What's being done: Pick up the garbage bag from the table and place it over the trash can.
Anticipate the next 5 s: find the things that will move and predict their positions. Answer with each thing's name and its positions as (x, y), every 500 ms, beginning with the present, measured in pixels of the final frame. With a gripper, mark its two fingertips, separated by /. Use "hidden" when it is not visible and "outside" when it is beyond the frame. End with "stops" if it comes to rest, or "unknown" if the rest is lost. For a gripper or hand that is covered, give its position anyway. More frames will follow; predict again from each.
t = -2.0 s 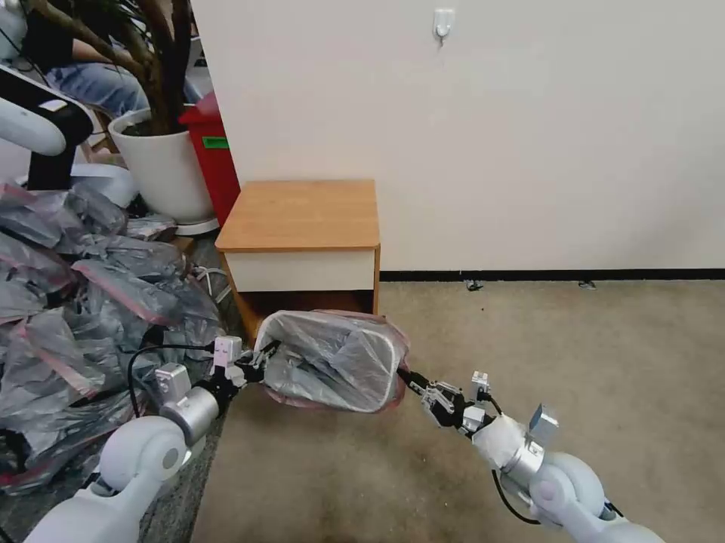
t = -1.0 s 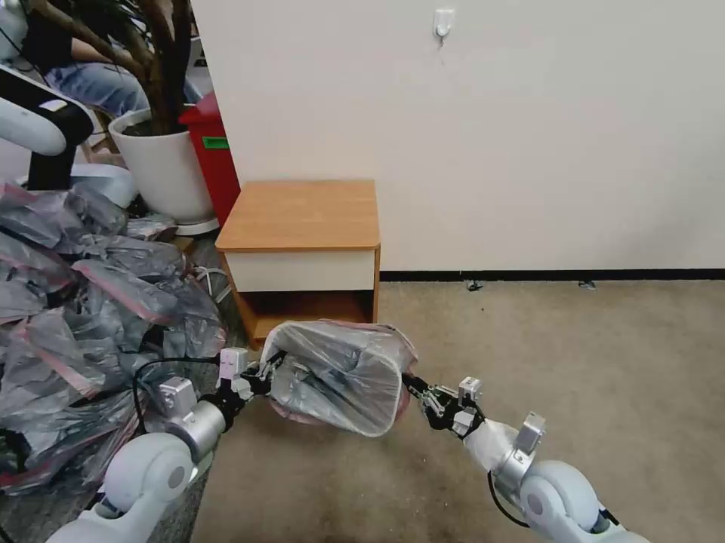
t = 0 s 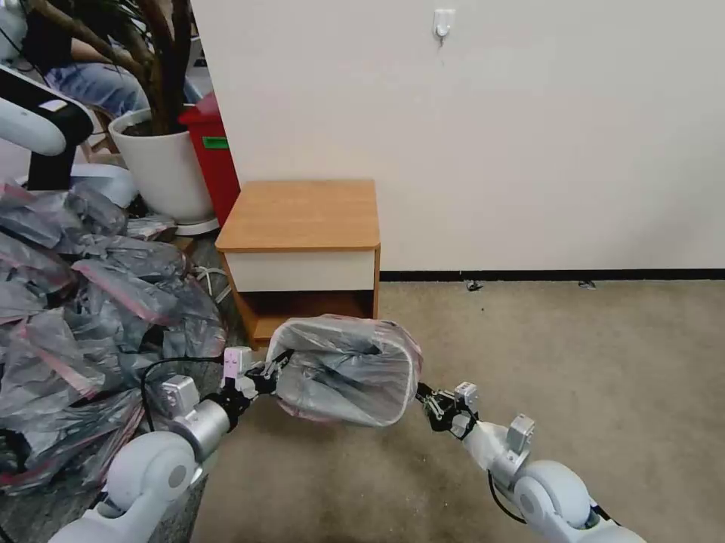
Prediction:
grey garbage bag: (344, 370) (339, 366) (334, 365) (336, 367) (336, 366) (337, 366) (338, 368) (342, 372) (344, 377) (344, 382) (344, 385)
white trash can: (341, 373) (336, 370) (331, 369) (332, 372) (332, 371) (332, 371) (334, 373) (338, 378) (339, 382) (340, 387) (340, 389)
robot's left gripper: (293, 351)/(294, 351) (282, 347)/(283, 347) (280, 348)/(281, 348) (282, 349)/(283, 349) (285, 351)/(286, 351) (285, 351)/(286, 351) (288, 355)/(289, 355) (294, 361)/(297, 361) (292, 372)/(294, 372) stops
robot's right gripper: (409, 381)/(407, 382) (429, 376)/(422, 380) (427, 371)/(411, 387) (423, 368)/(409, 389) (413, 369)/(399, 391) (400, 370)/(393, 381) (398, 379)/(397, 381) (396, 382)/(395, 384) (400, 383)/(399, 384) (404, 386)/(403, 387) (407, 387)/(406, 388)

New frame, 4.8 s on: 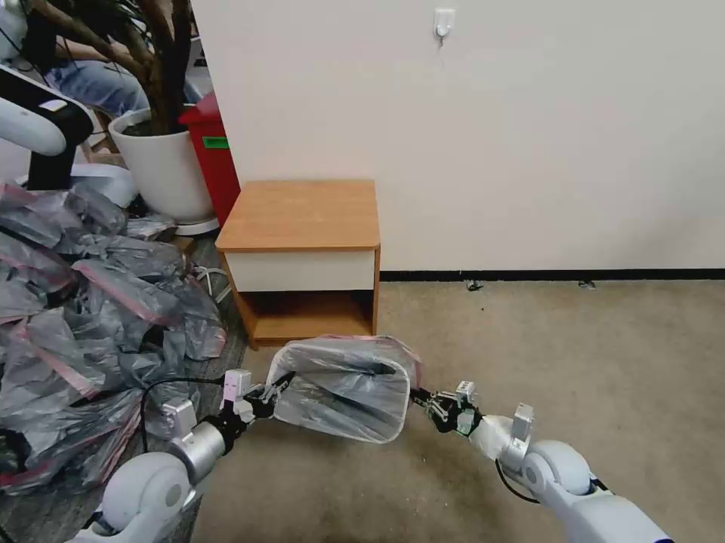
grey garbage bag: (344, 386) (343, 384) (340, 384) (335, 377) (331, 370) (333, 373) (345, 386) (361, 398) (370, 402) stops
white trash can: (341, 390) (339, 388) (335, 387) (331, 381) (326, 376) (329, 377) (342, 389) (359, 400) (368, 405) stops
robot's left gripper: (293, 375)/(295, 375) (292, 375)/(293, 376) (286, 373)/(287, 373) (278, 369)/(279, 369) (276, 365)/(277, 365) (276, 367)/(277, 367) (289, 370)/(291, 371) (304, 377)/(306, 377) (313, 381)/(314, 381) stops
robot's right gripper: (406, 388)/(405, 389) (410, 381)/(406, 385) (421, 367)/(402, 383) (434, 361)/(406, 384) (446, 342)/(413, 365) (404, 349)/(369, 379) (369, 370)/(358, 387) (358, 407)/(358, 407) (369, 406)/(369, 407) (363, 402)/(363, 402) (359, 402)/(359, 402)

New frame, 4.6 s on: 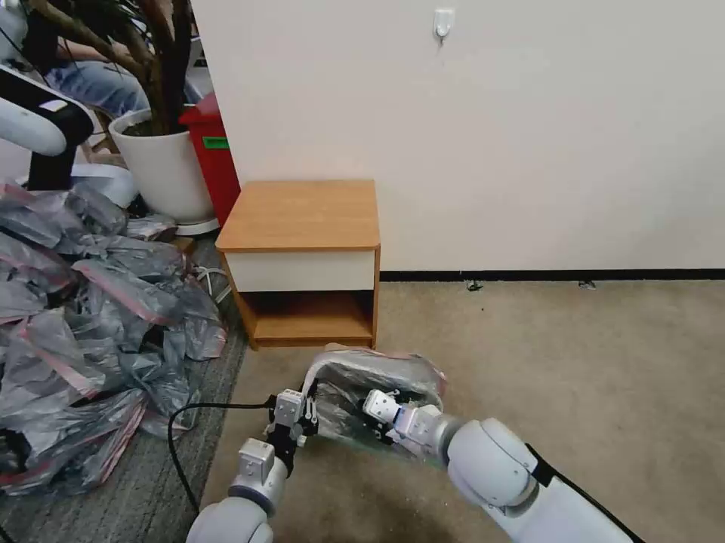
robot's left gripper: (316, 377)/(317, 378) (313, 375)/(314, 376) (314, 377)/(315, 377) (319, 380)/(320, 380) (318, 379)/(319, 380) (317, 379)/(319, 379) (316, 381)/(318, 381) (318, 381)/(320, 381) (318, 383)/(319, 383) (308, 381)/(309, 381) (294, 378)/(296, 378)
robot's right gripper: (361, 403)/(361, 403) (359, 401)/(359, 401) (358, 402)/(358, 402) (366, 402)/(366, 402) (375, 406)/(375, 406) (379, 406)/(379, 406) (363, 405)/(363, 405) (371, 403)/(371, 404) (375, 406)/(375, 406) (364, 405)/(364, 405) (370, 384)/(370, 384)

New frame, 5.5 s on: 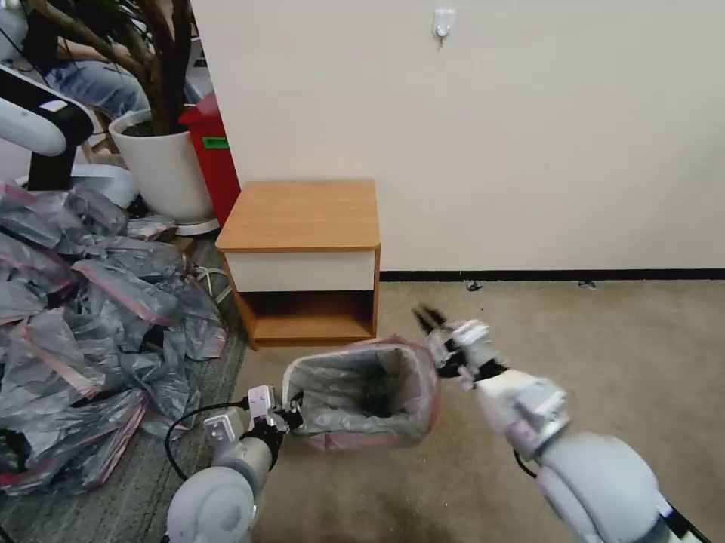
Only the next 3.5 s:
grey garbage bag: (361, 395) (369, 408) (371, 407) (375, 405) (374, 401) (374, 397) stops
white trash can: (359, 399) (365, 413) (368, 412) (372, 410) stops
robot's left gripper: (301, 393)/(302, 393) (309, 413)/(310, 412) (306, 413)/(319, 408) (294, 413)/(329, 401) (266, 362)/(310, 359) (206, 340)/(263, 346) (215, 357)/(270, 361) (215, 360)/(270, 364)
robot's right gripper: (418, 310)/(413, 313) (493, 288)/(451, 297) (513, 298)/(450, 308) (515, 299)/(451, 309) (538, 292)/(471, 300) (556, 321)/(487, 327) (554, 341)/(492, 351) (552, 350)/(493, 359)

